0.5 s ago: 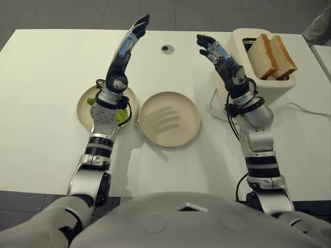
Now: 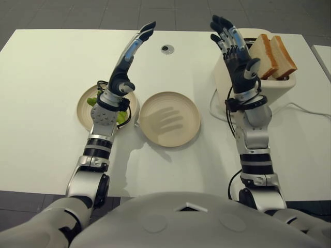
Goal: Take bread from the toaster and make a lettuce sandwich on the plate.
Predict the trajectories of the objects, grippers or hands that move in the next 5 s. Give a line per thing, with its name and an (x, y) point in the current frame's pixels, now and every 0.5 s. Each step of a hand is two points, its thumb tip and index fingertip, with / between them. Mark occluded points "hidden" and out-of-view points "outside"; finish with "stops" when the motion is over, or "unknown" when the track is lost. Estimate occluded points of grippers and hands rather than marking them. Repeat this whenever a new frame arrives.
slice of white bread: (280, 58) (281, 56) (281, 53) (289, 40) (292, 25) (240, 58) (187, 91) (172, 107) (171, 111) stops
green lettuce leaf: (109, 107) (108, 107) (108, 107) (109, 106) (110, 105) (112, 103) (113, 101) (115, 98) (127, 91) (150, 98) (169, 107)
round beige plate: (170, 119) (170, 119) (170, 119) (170, 119) (170, 118) (170, 115) (171, 111) stops
left robot hand: (133, 88)/(152, 32) (131, 89)/(150, 32) (130, 89)/(149, 32) (128, 94)/(140, 47) (126, 103)/(124, 76) (122, 105)/(123, 84) (117, 107)/(121, 92) (118, 104)/(122, 91) (129, 98)/(133, 83) (152, 107)/(158, 93) (172, 117)/(180, 102)
right robot hand: (258, 60)/(222, 19) (266, 61)/(250, 31) (274, 62)/(278, 43) (279, 63)/(294, 50) outside outside (192, 92)/(195, 80) (184, 103)/(185, 90) (206, 82)/(207, 50) (216, 74)/(213, 35) (222, 71)/(217, 30)

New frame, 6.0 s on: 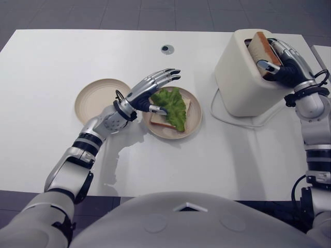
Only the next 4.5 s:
slice of white bread: (171, 112) (170, 112) (170, 112) (170, 112) (170, 112) (170, 112) (170, 112) (169, 105) (169, 94) (168, 91)
slice of white bread: (264, 55) (233, 72) (202, 90) (171, 108) (172, 107) (173, 105) (173, 105) (173, 98) (173, 87) (172, 85)
green lettuce leaf: (171, 107) (170, 107) (170, 106) (170, 106) (171, 105) (172, 105) (172, 105) (172, 98) (172, 87) (171, 85)
round beige plate: (172, 113) (172, 113) (172, 113) (172, 113) (171, 112) (171, 112) (171, 112) (171, 104) (170, 92) (169, 89)
left robot hand: (167, 113)/(180, 77) (134, 102)/(154, 60) (102, 91)/(127, 43) (70, 81)/(101, 25) (115, 112)/(140, 72) (159, 144)/(178, 118) (146, 163)/(161, 151) (146, 159)/(155, 154) (147, 117)/(156, 86) (134, 90)/(150, 24)
right robot hand: (258, 63)/(269, 40) (231, 75)/(240, 56) (205, 87)/(210, 72) (178, 99)/(180, 88) (190, 83)/(189, 71) (201, 66)/(199, 53) (201, 129)/(198, 123) (194, 150)/(190, 147) (196, 101)/(188, 85) (214, 66)/(203, 32)

